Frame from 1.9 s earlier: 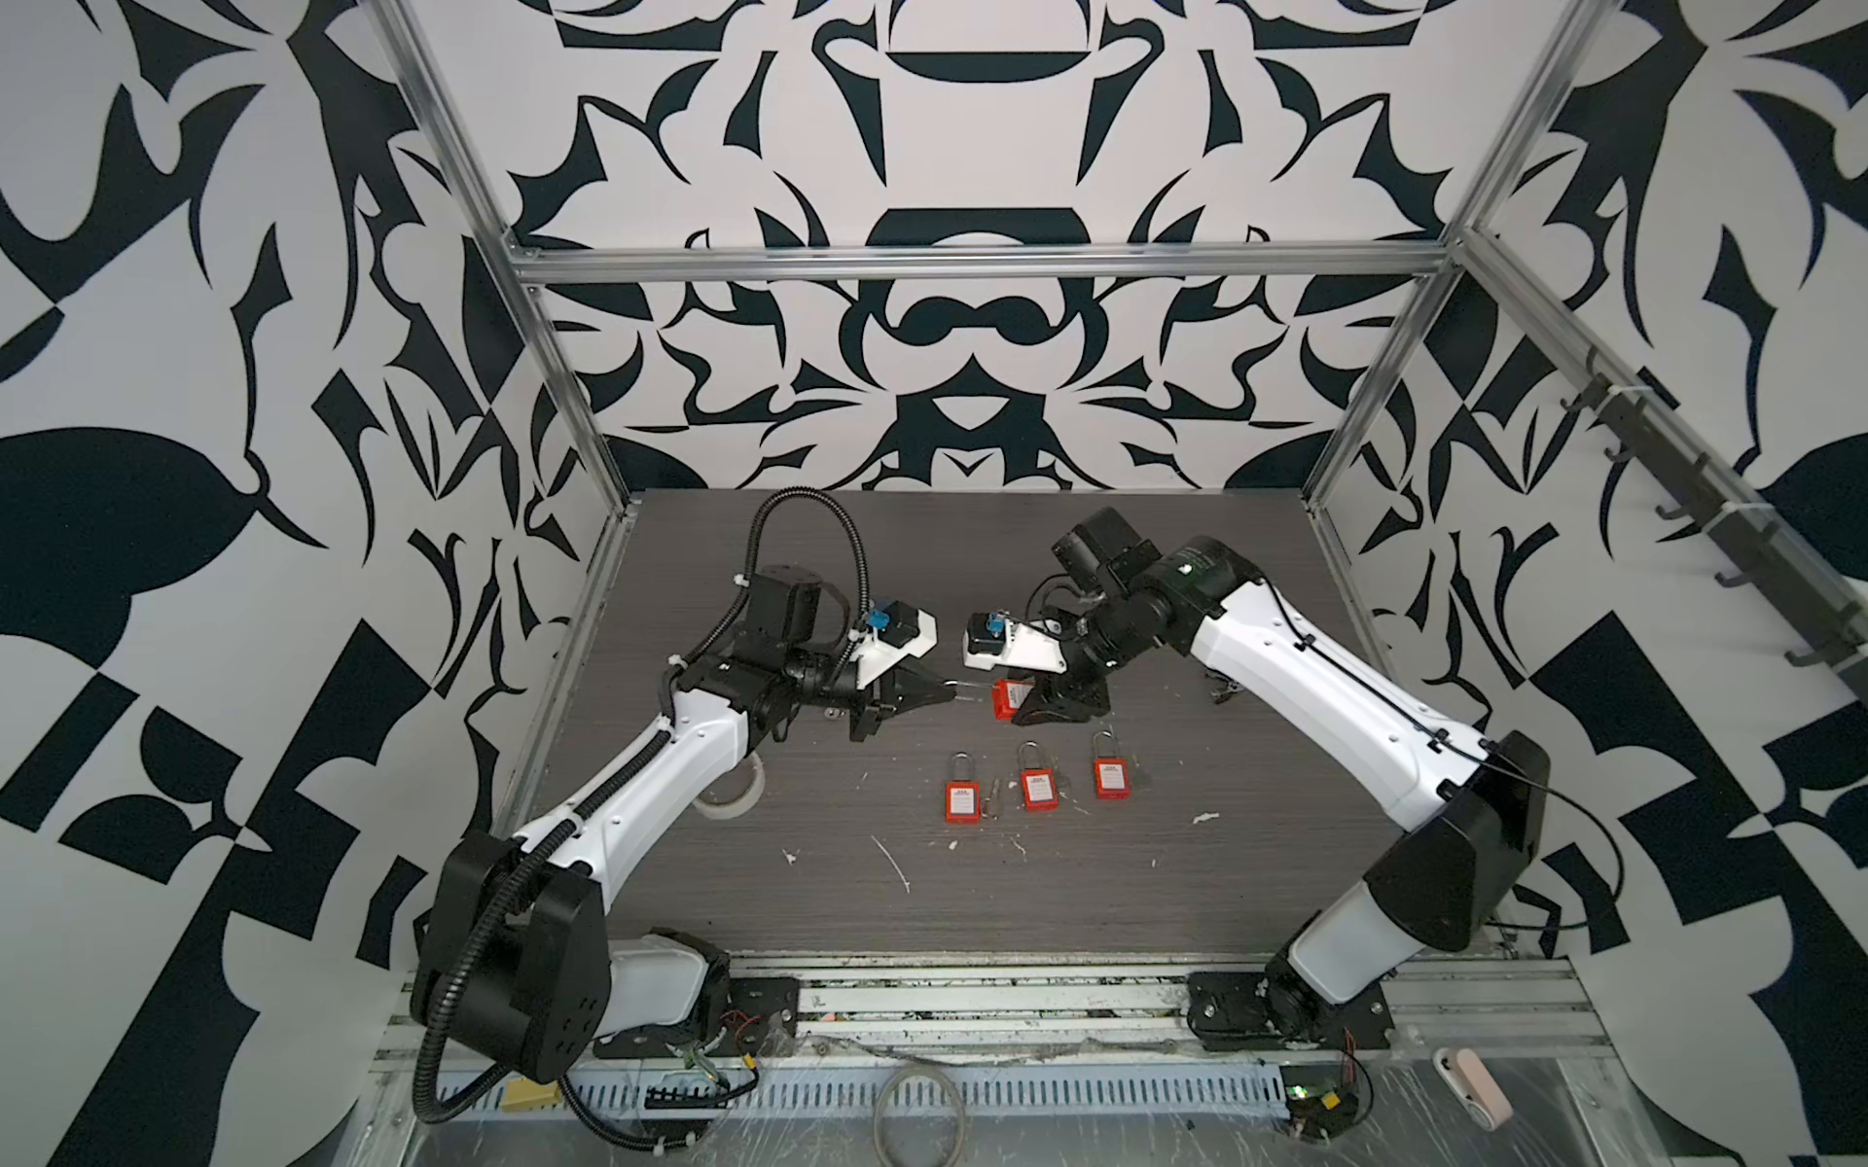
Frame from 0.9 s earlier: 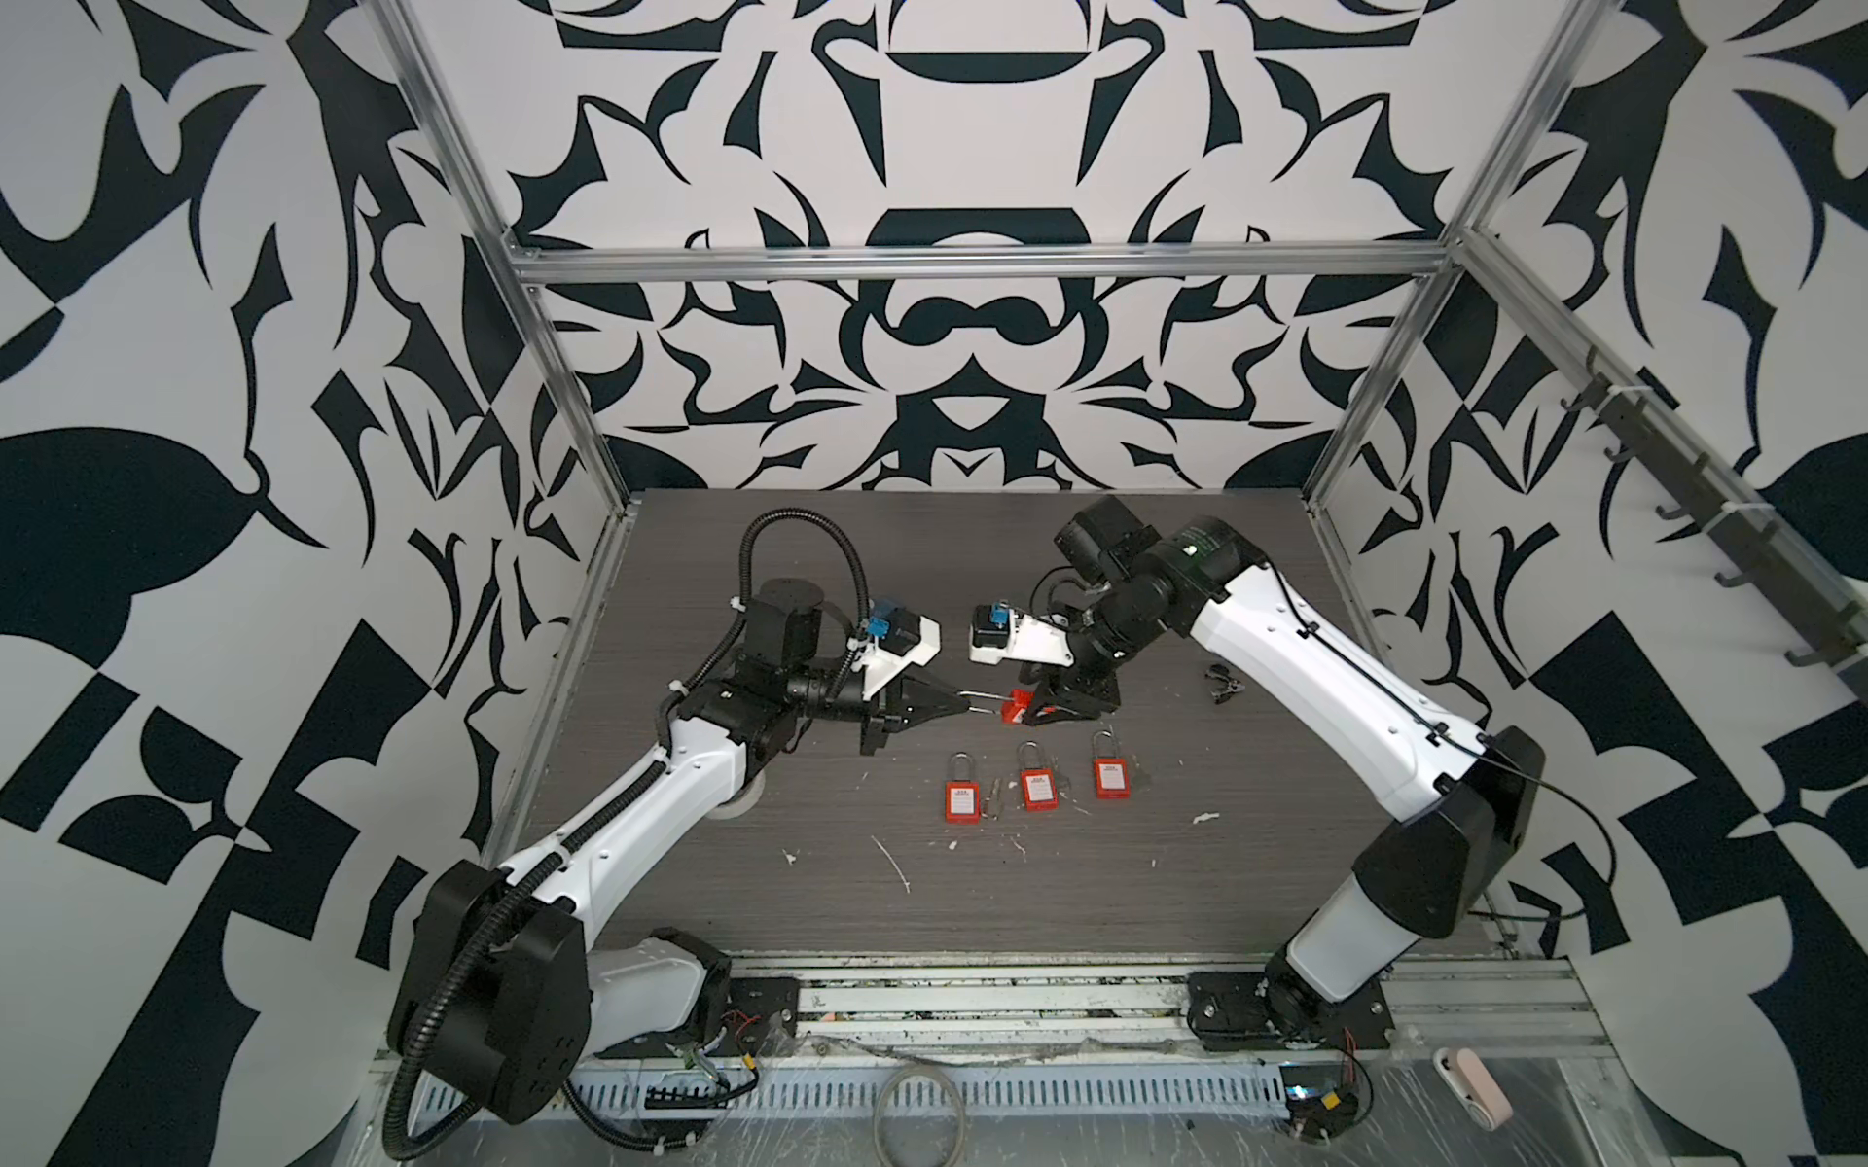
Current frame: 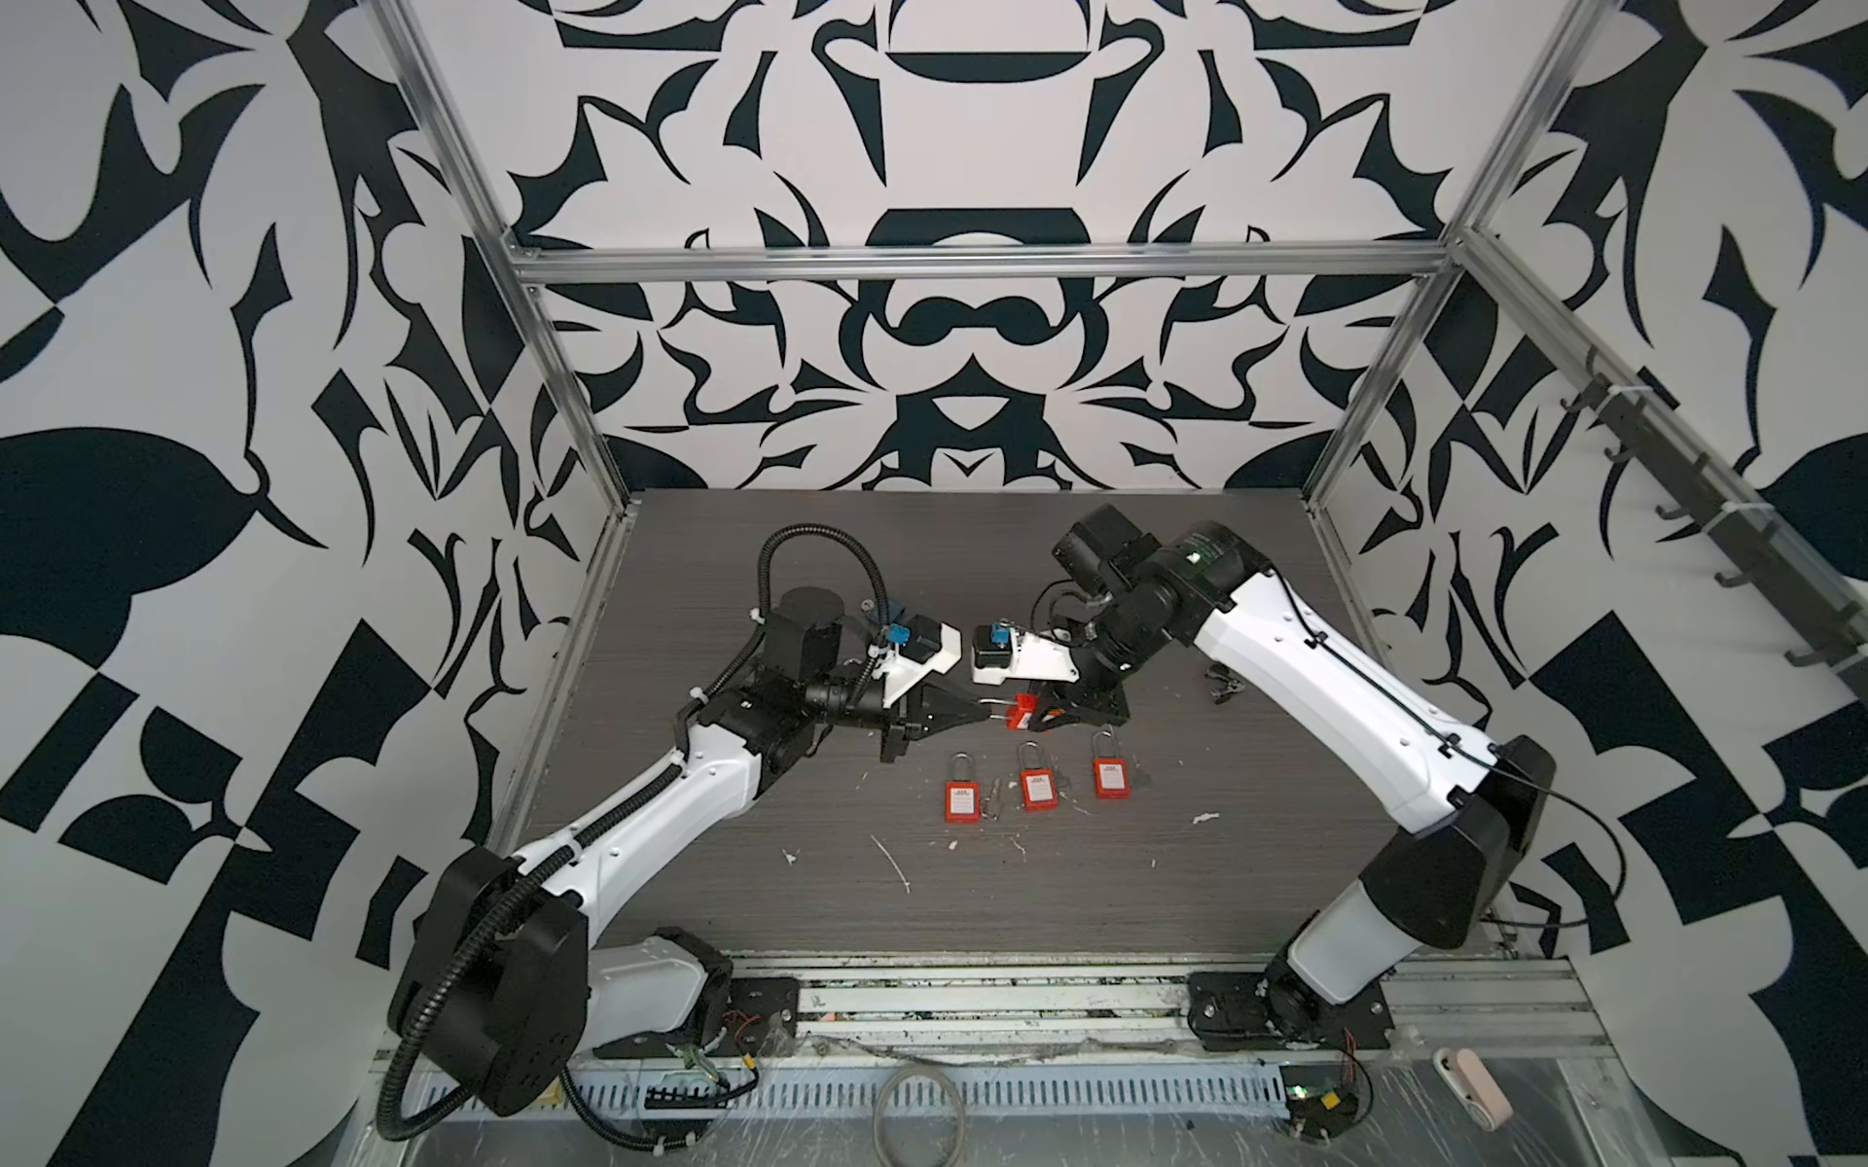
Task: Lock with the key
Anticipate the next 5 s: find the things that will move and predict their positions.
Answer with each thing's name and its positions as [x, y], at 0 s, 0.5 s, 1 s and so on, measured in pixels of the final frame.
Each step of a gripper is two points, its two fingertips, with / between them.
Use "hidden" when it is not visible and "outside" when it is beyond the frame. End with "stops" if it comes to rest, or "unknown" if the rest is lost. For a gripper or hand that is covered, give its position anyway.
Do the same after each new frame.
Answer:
robot's left gripper: [992, 712]/[992, 714] [997, 711]/[997, 714] [996, 706]/[996, 708] [999, 705]/[999, 708] [1005, 705]/[1005, 708] [1005, 705]/[1005, 707] [1005, 709]/[1005, 712] [1001, 708]/[1001, 710] [980, 704]/[981, 707] [968, 696]/[968, 699] [997, 655]/[997, 657]
robot's right gripper: [1030, 727]/[1028, 712] [1026, 728]/[1023, 700] [1040, 718]/[1039, 671] [1092, 738]/[1094, 695] [1083, 742]/[1086, 704] [1093, 744]/[1095, 701] [1087, 731]/[1087, 723] [1088, 732]/[1088, 730] [1114, 740]/[1114, 739] [1105, 717]/[1105, 717] [1113, 705]/[1114, 704]

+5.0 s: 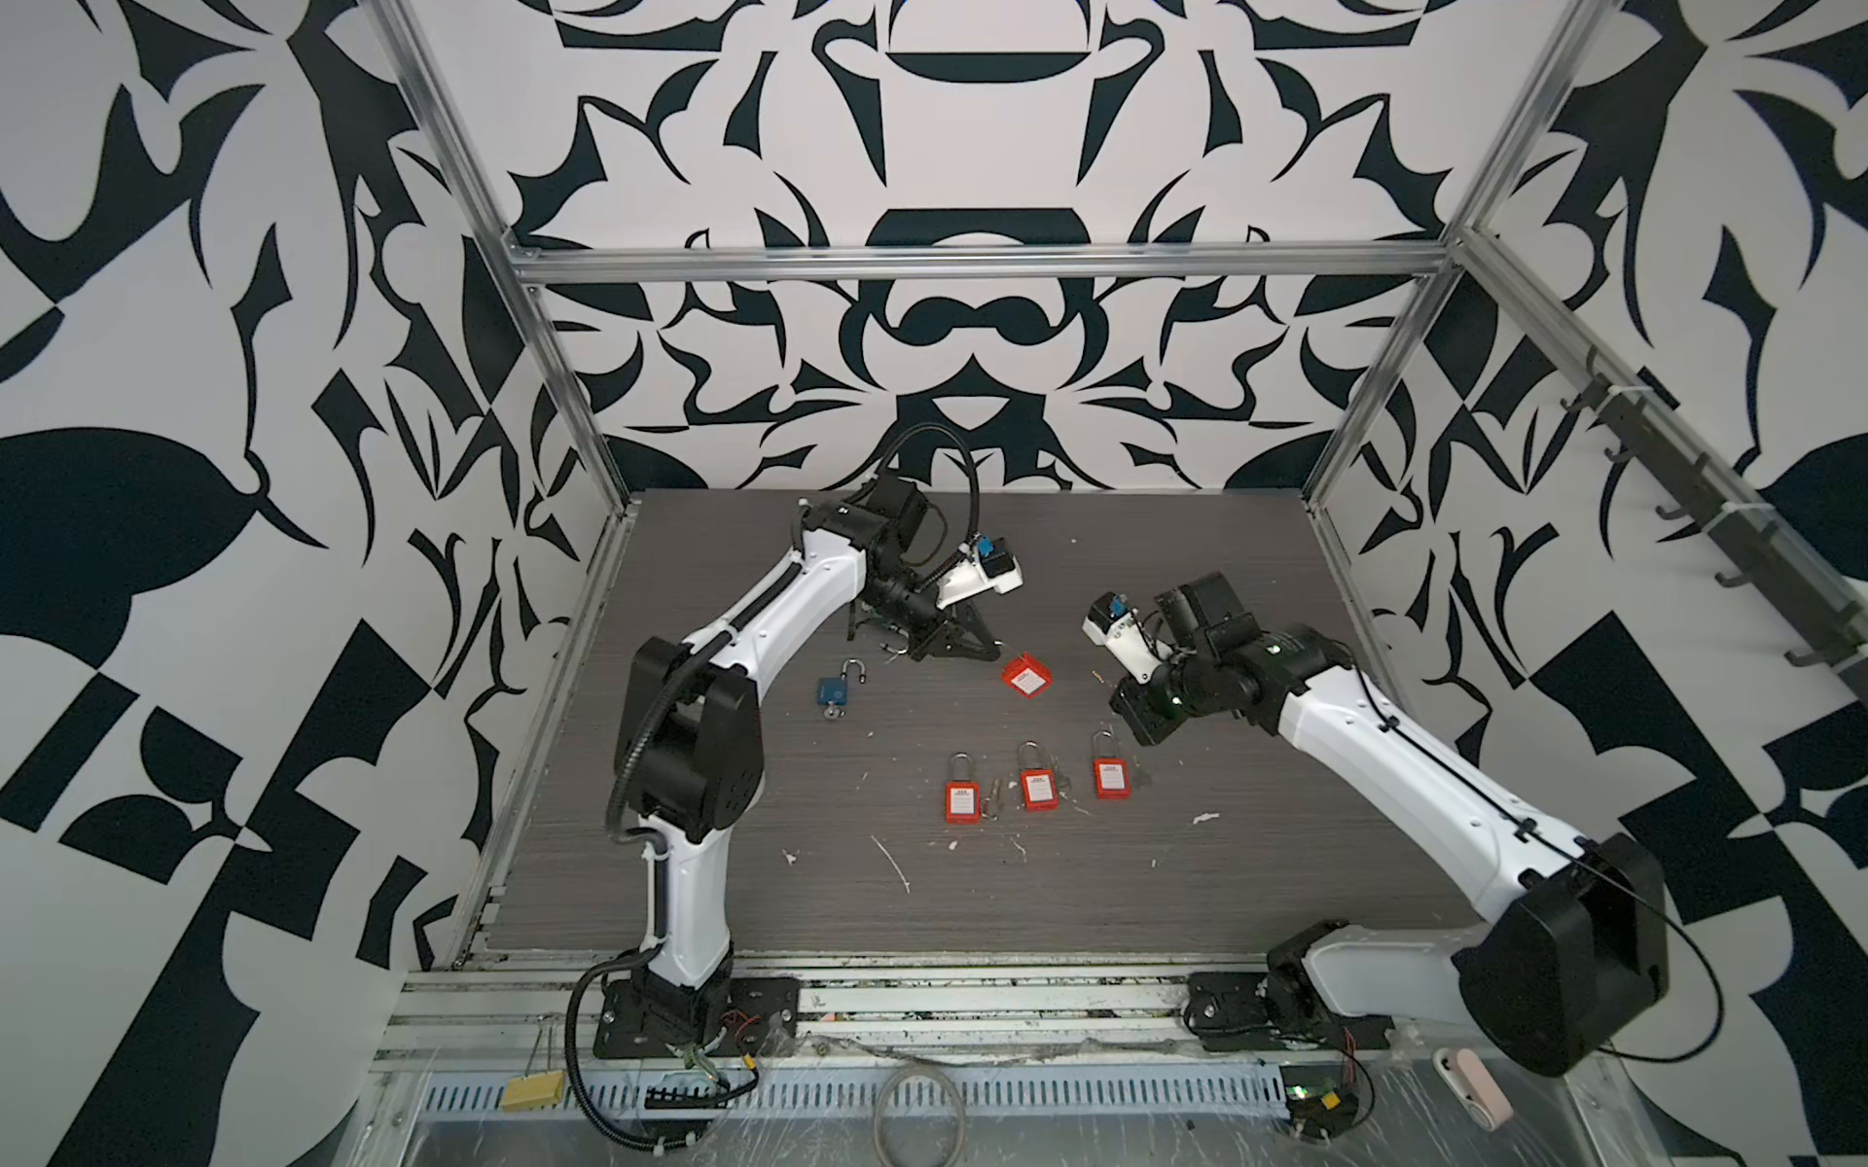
red padlock: [1022, 674] [966, 712] stops
robot's left gripper: [997, 655]/[997, 657] [951, 692]/[951, 694] [937, 695]/[937, 696] [947, 707]/[947, 709] [950, 688]/[951, 699] [955, 668]/[957, 684] [889, 591]/[907, 608] [800, 605]/[834, 615] [758, 623]/[823, 624] [776, 661]/[838, 654] [799, 690]/[860, 685]
robot's right gripper: [1113, 705]/[1114, 704] [1088, 718]/[1089, 718] [1059, 737]/[1060, 736] [1055, 742]/[1056, 741] [1053, 740]/[1054, 740] [1045, 740]/[1046, 740] [1013, 723]/[1014, 723] [987, 734]/[988, 734] [973, 730]/[993, 733] [997, 687]/[1022, 687] [1015, 711]/[1040, 707]

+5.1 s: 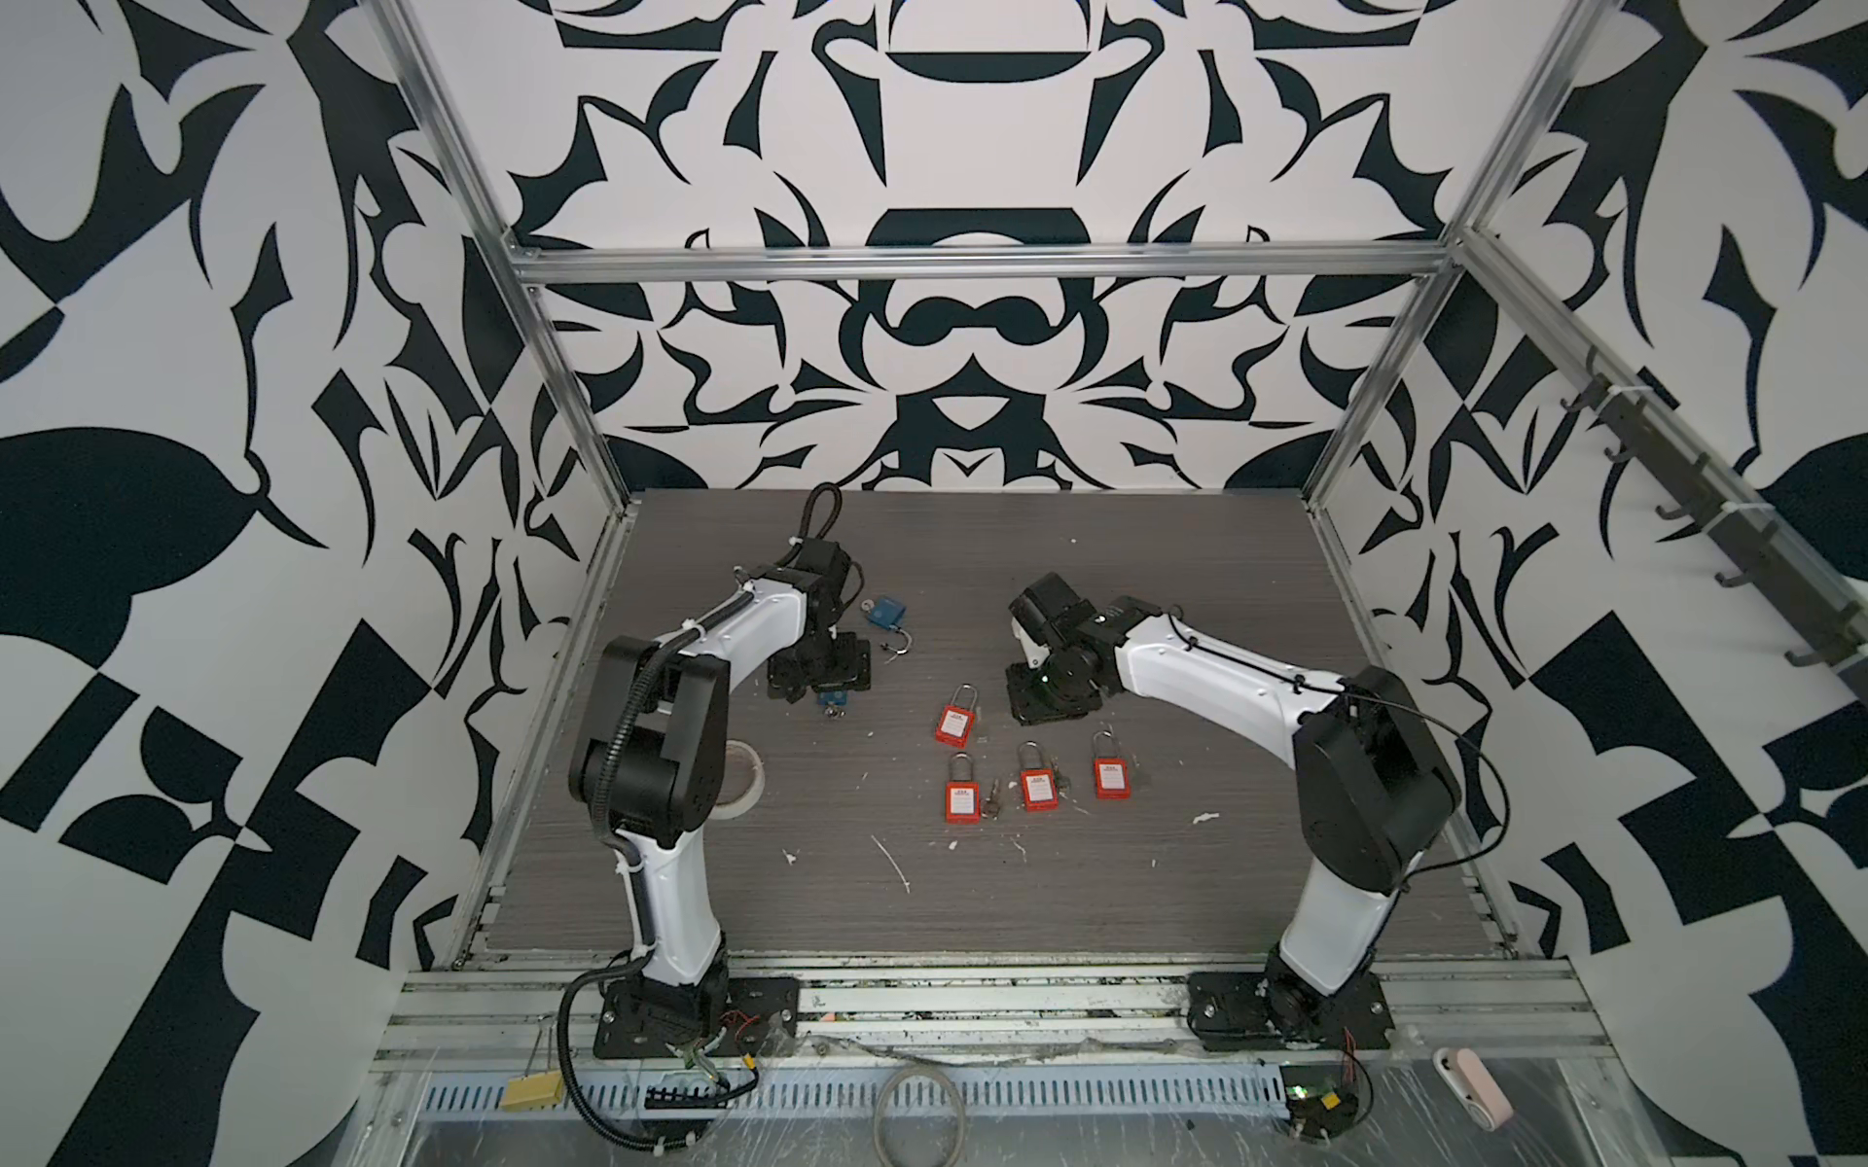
blue padlock: [835, 689] [835, 689] [835, 689] [835, 694] [844, 726] [867, 747] [867, 741] [867, 741] [867, 741] [867, 741] hidden
robot's left gripper: [801, 692]/[860, 687] [815, 684]/[862, 680] [819, 687]/[859, 682] [819, 695]/[852, 687] [828, 730]/[854, 718] [850, 755]/[893, 723] [723, 685]/[780, 635] stops
robot's right gripper: [1015, 712]/[1040, 708] [1018, 723]/[1042, 720] [1020, 734]/[1043, 729] [1022, 735]/[1045, 730] [1024, 738]/[1046, 733] [1022, 741]/[1043, 735] [920, 721]/[943, 709] [862, 749]/[888, 736] stops

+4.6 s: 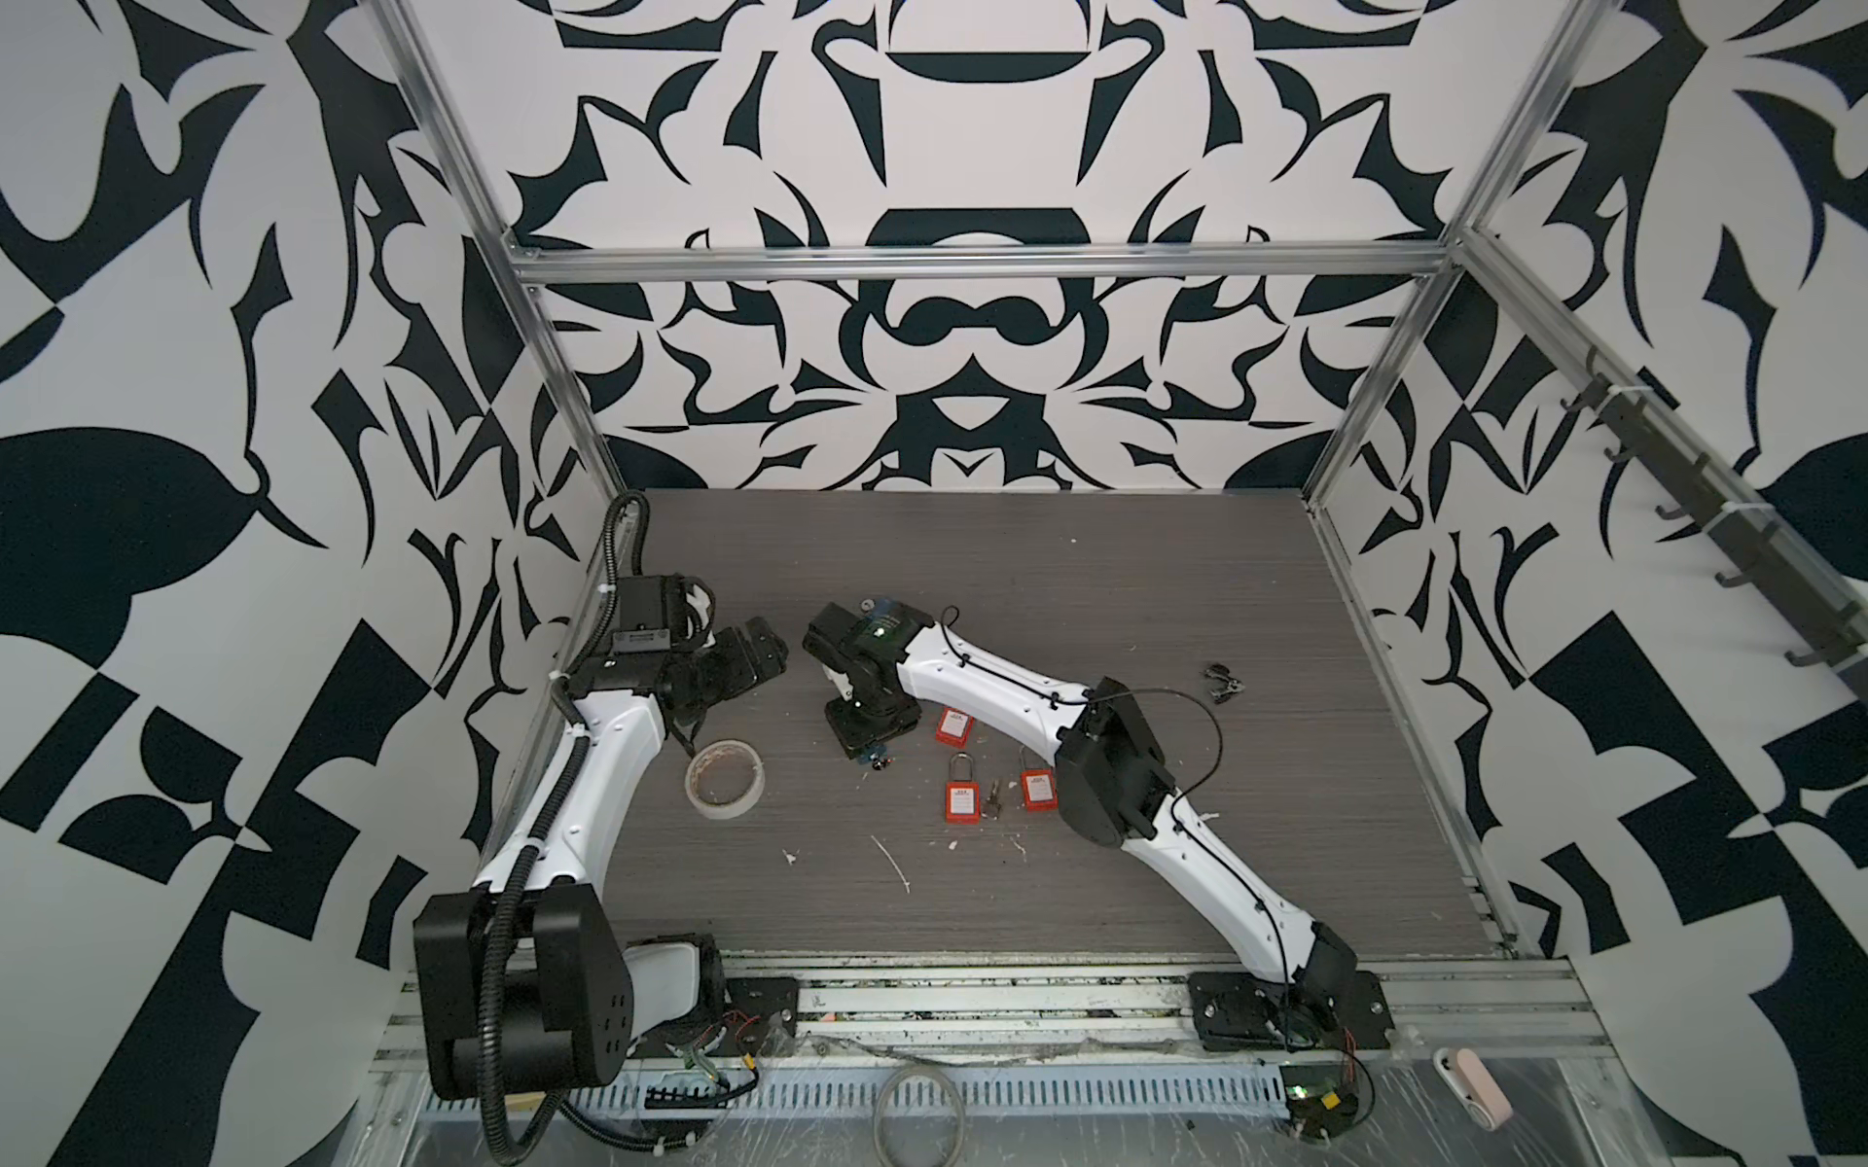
blue padlock: [867, 741] hidden hidden hidden hidden [954, 677] [977, 694] [981, 712] stops
robot's left gripper: [720, 684]/[783, 648] [718, 686]/[781, 650] [715, 692]/[779, 656] [715, 691]/[779, 656] [725, 674]/[788, 649] [786, 645]/[829, 646] [899, 663]/[917, 704] [939, 679]/[945, 715] [956, 702]/[957, 711] stops
robot's right gripper: [847, 753]/[878, 737] [859, 759]/[889, 738] [861, 761]/[884, 741] [861, 759]/[880, 741] [871, 744]/[885, 722] [959, 697]/[965, 674] [991, 719]/[992, 693] [991, 731]/[990, 706] [997, 738]/[995, 712] [1005, 738]/[1003, 708] [1008, 718]/[1009, 667]

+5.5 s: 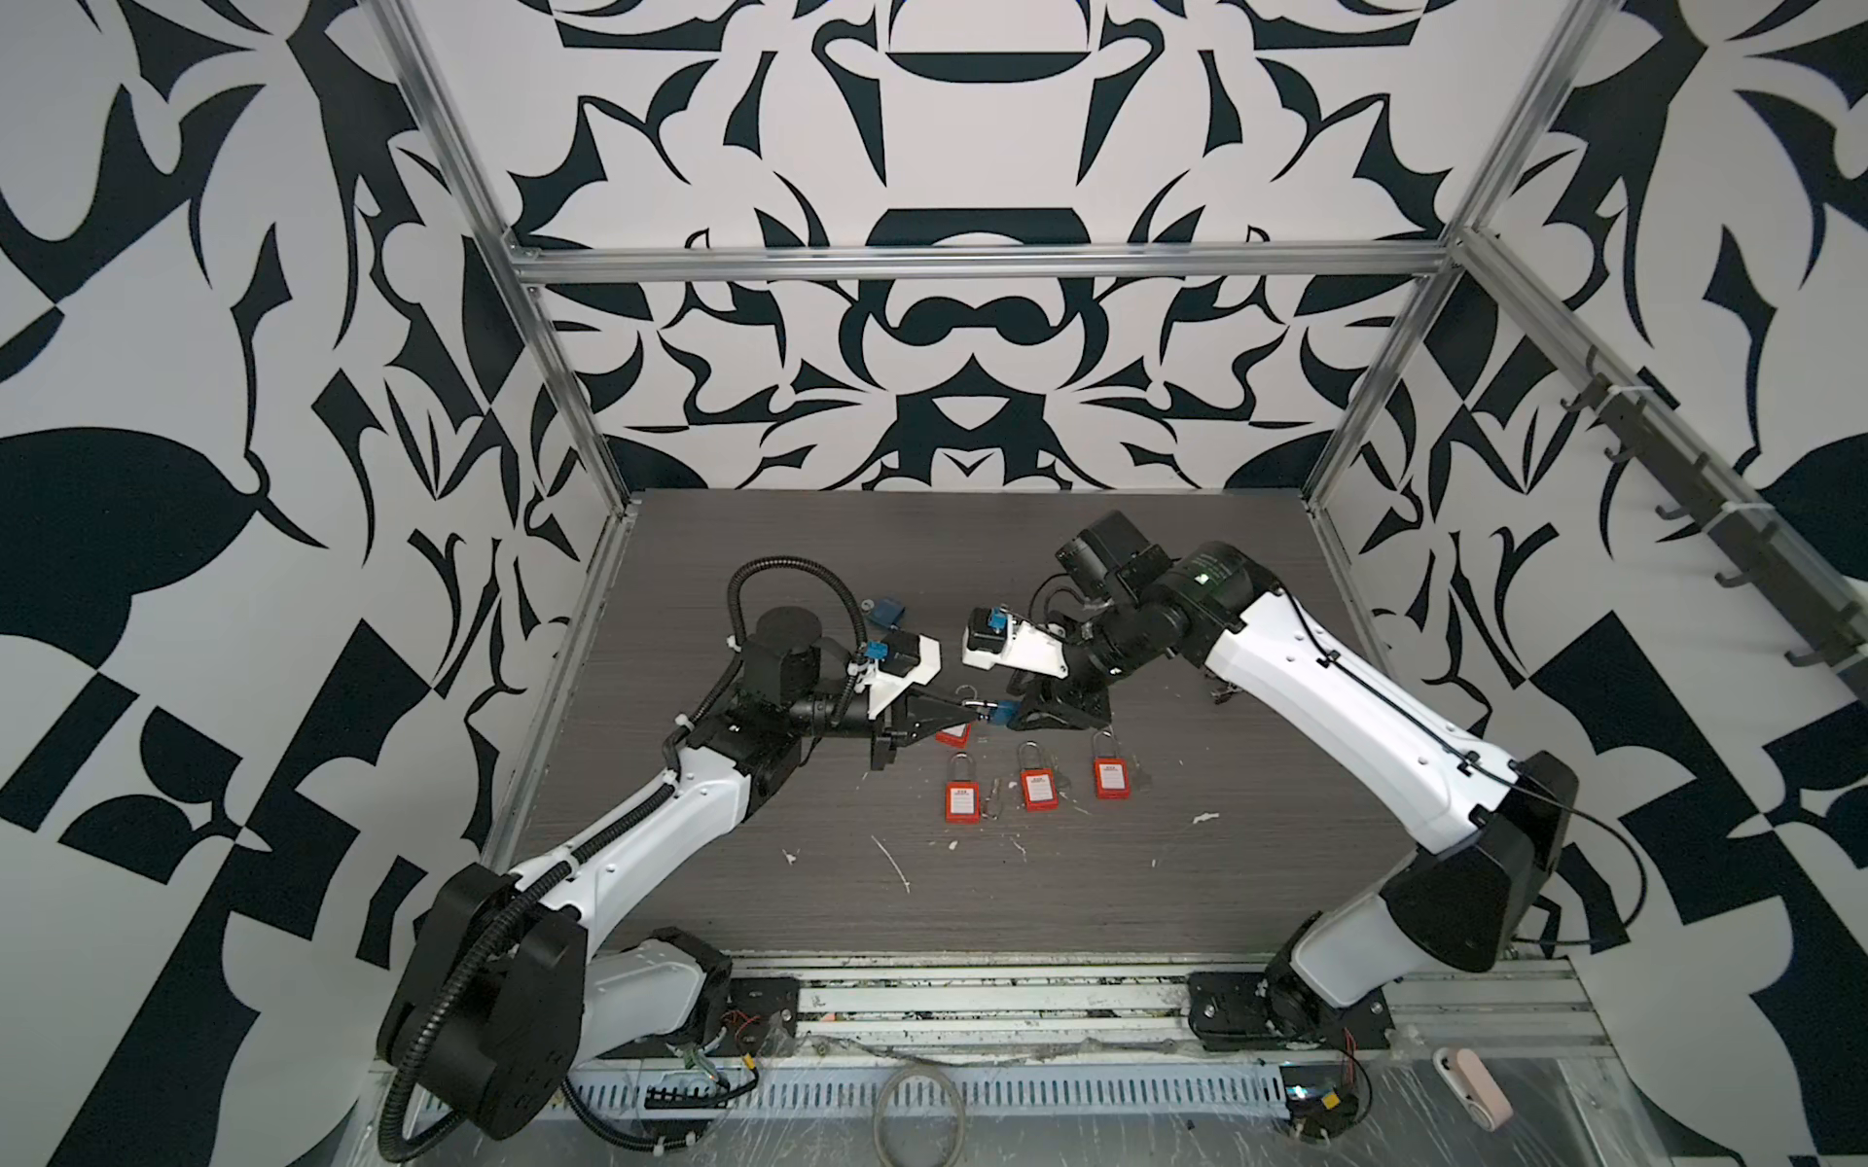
robot's left gripper: [976, 708]/[976, 714] [984, 710]/[984, 716] [999, 716]/[999, 722] [1000, 714]/[1001, 720] [1007, 717]/[1008, 723] [1013, 710]/[1015, 716] [993, 701]/[994, 708] stops
robot's right gripper: [1011, 726]/[1010, 695] [1010, 728]/[1009, 717] [1021, 733]/[1020, 723] [1019, 728]/[1019, 717] [1018, 730]/[1018, 719] [1019, 726]/[1020, 715] [1023, 724]/[1025, 693] [1048, 723]/[1050, 705] [1046, 732]/[1046, 728] stops

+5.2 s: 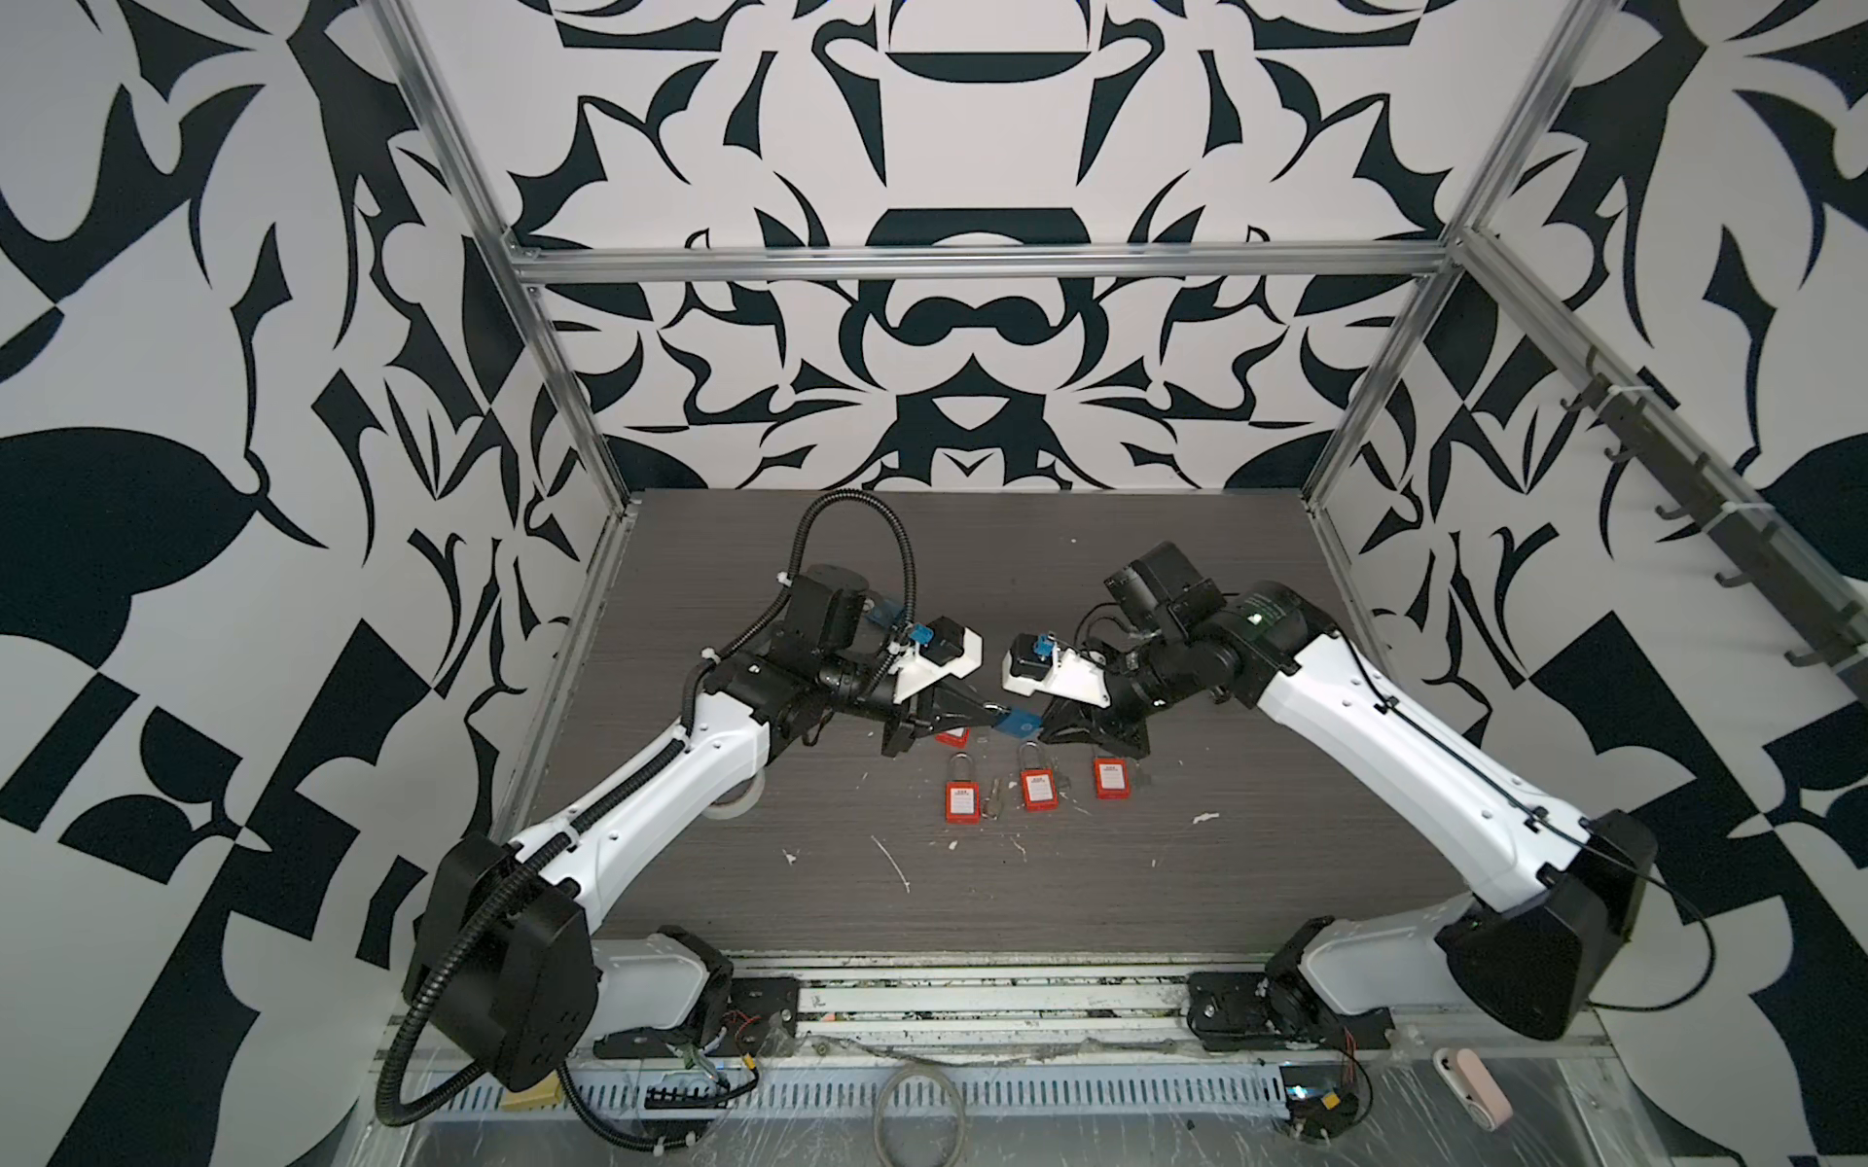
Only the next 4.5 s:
blue padlock: [1016, 721] [1015, 699] [1013, 678] [1020, 675] [1027, 703] [1022, 729] stops
robot's left gripper: [995, 712]/[995, 718] [994, 714]/[994, 720] [985, 679]/[985, 685] [1016, 660]/[1016, 665] [1018, 691]/[1019, 695] [1017, 718]/[1018, 722] [1022, 710]/[1022, 714] [1019, 691]/[1023, 708] [1016, 632]/[1026, 649] [930, 586]/[947, 600]
robot's right gripper: [1042, 740]/[1041, 729] [1040, 735]/[1040, 734] [1066, 754]/[1066, 754] [1107, 703]/[1108, 703] [1139, 713]/[1139, 713] [1116, 722]/[1116, 721] [1102, 721]/[1102, 721] [1086, 713]/[1086, 712] [1088, 712]/[1088, 712] [1063, 726]/[1063, 726]

